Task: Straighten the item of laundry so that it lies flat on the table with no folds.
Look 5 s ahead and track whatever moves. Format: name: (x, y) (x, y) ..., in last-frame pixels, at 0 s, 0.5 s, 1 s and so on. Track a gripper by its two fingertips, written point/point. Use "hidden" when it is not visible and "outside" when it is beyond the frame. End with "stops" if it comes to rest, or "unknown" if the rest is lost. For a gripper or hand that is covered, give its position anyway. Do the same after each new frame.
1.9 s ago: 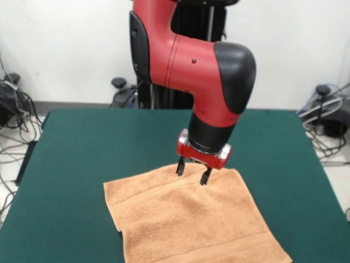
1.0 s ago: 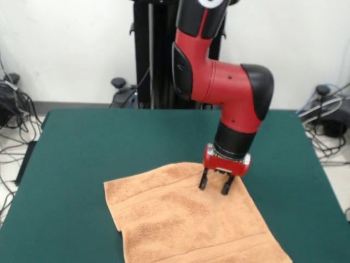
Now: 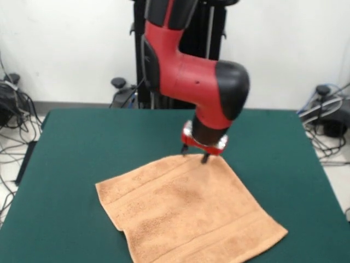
gripper: (205, 170)/(190, 165) (191, 148)/(177, 142) (192, 156)/(178, 151) (192, 157)/(178, 152) (192, 158)/(178, 152) (191, 158)/(177, 154) (190, 159)/(178, 160) (189, 160)/(178, 162) (189, 160)/(179, 162) (189, 160)/(178, 163) (186, 160)/(171, 161)

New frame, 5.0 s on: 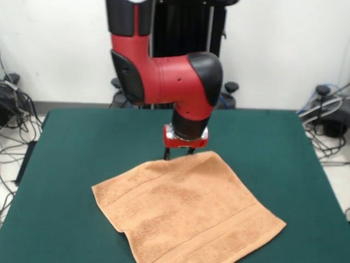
gripper: (185, 161)/(169, 161) (199, 162)/(182, 162) (227, 127)/(209, 127) (232, 156)/(215, 156) (230, 191)/(214, 191) (230, 191)/(214, 191) (221, 174)/(204, 173) (220, 176)/(203, 176) (217, 184)/(202, 183) (215, 185)/(200, 183) (215, 186)/(199, 183)

